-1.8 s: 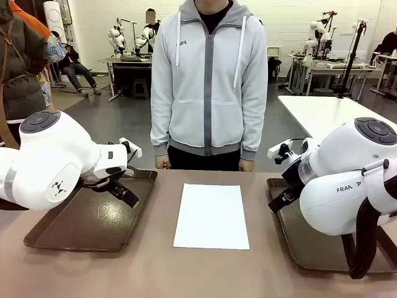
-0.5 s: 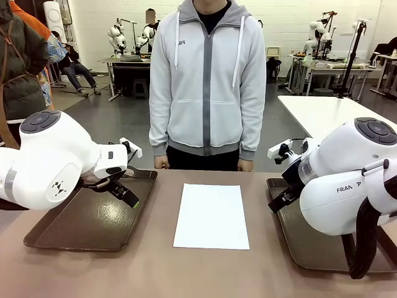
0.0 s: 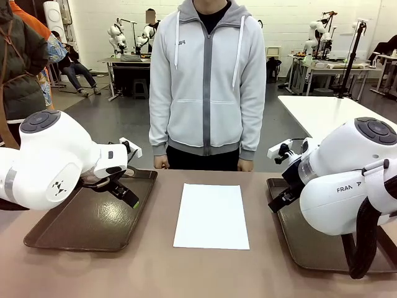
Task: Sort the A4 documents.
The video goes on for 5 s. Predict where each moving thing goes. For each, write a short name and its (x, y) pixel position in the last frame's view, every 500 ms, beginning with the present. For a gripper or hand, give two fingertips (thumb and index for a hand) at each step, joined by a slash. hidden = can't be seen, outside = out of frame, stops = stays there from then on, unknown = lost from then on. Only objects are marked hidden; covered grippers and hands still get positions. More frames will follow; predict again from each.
white A4 sheet: (212, 215) (212, 215) (212, 215) (212, 215) (212, 215) (212, 215) (212, 215) (212, 215) (211, 215) (202, 212) (208, 174)
hand on the left: (168, 167)/(164, 169) (168, 167)/(164, 169) (168, 167)/(164, 169) (168, 167)/(164, 169) (168, 167)/(163, 169) (167, 168)/(162, 170) (165, 160)/(165, 165) (175, 170)/(174, 174) (190, 189)/(182, 190) (183, 181)/(178, 182) (184, 154)/(178, 157)
hand on the right: (238, 169)/(242, 172) (239, 169)/(242, 172) (239, 169)/(243, 172) (239, 169)/(243, 172) (239, 169)/(243, 172) (238, 169)/(242, 172) (231, 169)/(236, 172) (228, 167)/(233, 170) (230, 164)/(235, 168) (238, 164)/(239, 168) (242, 148)/(244, 158)
robot's left gripper: (135, 205)/(116, 191) (127, 185)/(106, 175) (102, 159)/(85, 149) (82, 149)/(68, 141) (81, 154)/(68, 145) (78, 154)/(65, 145) stops
robot's right gripper: (293, 196)/(271, 210) (303, 179)/(281, 188) (332, 159)/(312, 162) (342, 151)/(322, 153) (353, 150)/(333, 151) stops

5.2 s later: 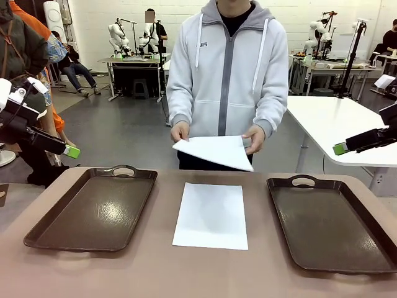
white A4 sheet: (215, 150) (216, 149) (217, 147) (220, 146) (219, 145) (219, 144) (220, 143) (222, 141) (222, 140) (217, 138) (214, 138)
hand on the left: (187, 140)/(181, 143) (190, 138)/(183, 142) (193, 137)/(186, 141) (189, 139)/(179, 144) (170, 147)/(157, 153) (151, 154)/(134, 163) (140, 159)/(120, 168) (140, 158)/(120, 168) (139, 158)/(119, 168) stops
hand on the right: (242, 137)/(246, 152) (237, 143)/(246, 148) (240, 143)/(249, 147) (242, 143)/(249, 147) (242, 143)/(248, 148) (241, 143)/(247, 149) (242, 142)/(246, 149) (243, 140)/(247, 147) (242, 139)/(245, 146) (238, 138)/(242, 145) (236, 137)/(239, 144)
robot's left gripper: (77, 154)/(65, 145) (77, 154)/(65, 145) (77, 154)/(65, 145) (77, 154)/(65, 145) (77, 154)/(65, 145) (77, 154)/(65, 145) (77, 154)/(65, 145) (77, 154)/(65, 145) (77, 154)/(65, 145) (77, 154)/(65, 145) (98, 157)/(83, 156)

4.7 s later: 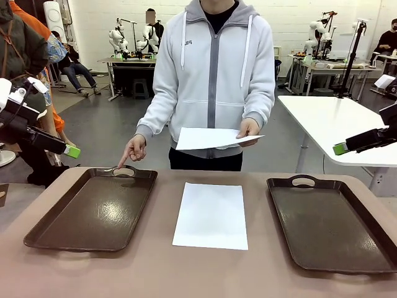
white A4 sheet: (215, 138) (213, 138) (212, 137) (211, 138) (210, 138) (209, 138) (207, 138) (206, 138) (207, 139) (207, 148) (207, 151)
robot's left gripper: (78, 154)/(65, 146) (121, 155)/(106, 159) (157, 128)/(145, 146) (176, 121)/(169, 144) (191, 125)/(185, 150) (189, 126)/(185, 149) (190, 129)/(187, 143) (189, 135)/(188, 137) stops

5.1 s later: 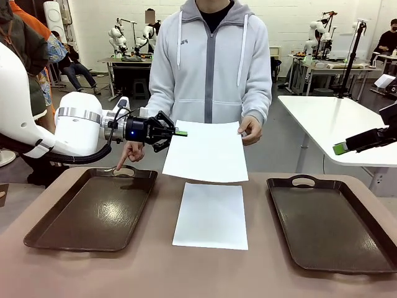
white A4 sheet: (207, 151) (207, 153) (207, 153) (207, 151) (195, 161) (142, 168) (117, 191) (110, 199) (109, 206) (109, 208) (106, 208)
hand on the right: (238, 132)/(241, 139) (239, 132)/(241, 138) (239, 132)/(241, 138) (240, 132)/(242, 137) (239, 130)/(241, 135) (239, 130)/(240, 133) (235, 127)/(239, 130) (237, 159)/(241, 162) (237, 169)/(241, 172) stops
robot's left gripper: (188, 136)/(188, 136) (188, 136)/(188, 136) (188, 136)/(188, 136) (188, 136)/(188, 136) (182, 139)/(182, 139) (133, 137)/(133, 137) (116, 160)/(116, 160) (109, 168)/(109, 168) (109, 183)/(109, 183) (101, 187)/(101, 187) (98, 189)/(98, 189)

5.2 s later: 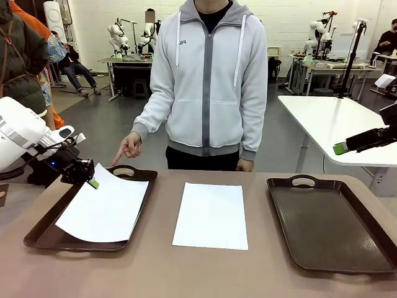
hand on the left: (131, 154)/(113, 165) (132, 153)/(114, 165) (133, 153)/(115, 165) (134, 153)/(115, 164) (134, 152)/(116, 164) (140, 154)/(125, 164) (157, 158)/(149, 165) (167, 163)/(164, 166) stops
robot's left gripper: (97, 187)/(97, 188) (98, 186)/(95, 187) (99, 183)/(86, 188) (98, 178)/(80, 184) (94, 164)/(73, 171) (93, 157)/(73, 164) stops

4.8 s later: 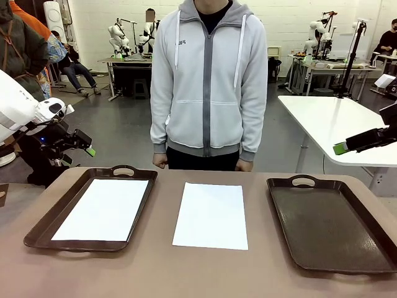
robot's left gripper: (93, 155)/(73, 163) (93, 155)/(73, 163) (109, 108)/(84, 105) (96, 99)/(78, 96) (89, 117)/(76, 113) (86, 128)/(74, 121) (74, 126)/(62, 119) stops

